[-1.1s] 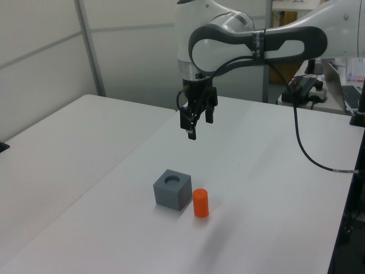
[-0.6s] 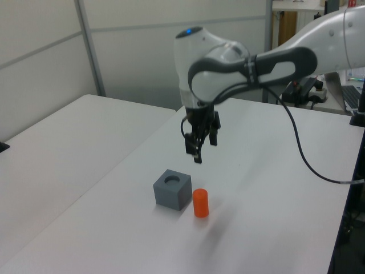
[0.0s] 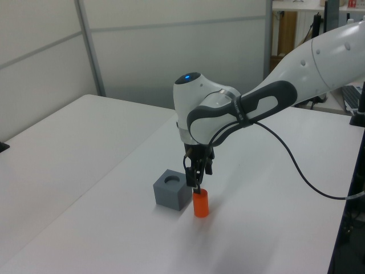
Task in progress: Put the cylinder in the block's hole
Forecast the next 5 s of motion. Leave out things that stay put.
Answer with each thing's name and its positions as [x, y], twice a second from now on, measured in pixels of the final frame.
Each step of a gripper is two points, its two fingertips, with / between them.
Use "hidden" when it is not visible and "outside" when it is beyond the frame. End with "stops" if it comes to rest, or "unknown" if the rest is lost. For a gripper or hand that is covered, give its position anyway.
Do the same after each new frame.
orange cylinder: [201, 203] [201, 203] [201, 201] [201, 181] [190, 160] [179, 166] [174, 168] [171, 172] stops
gripper: [208, 175]/[198, 193] [204, 186]/[195, 204] [203, 192]/[198, 202] [206, 163]/[200, 172] [195, 150]/[188, 158] [181, 155]/[174, 163] [178, 157]/[170, 164] [175, 162]/[168, 170] [177, 155]/[165, 168] [196, 124]/[180, 138] [218, 109]/[201, 122]

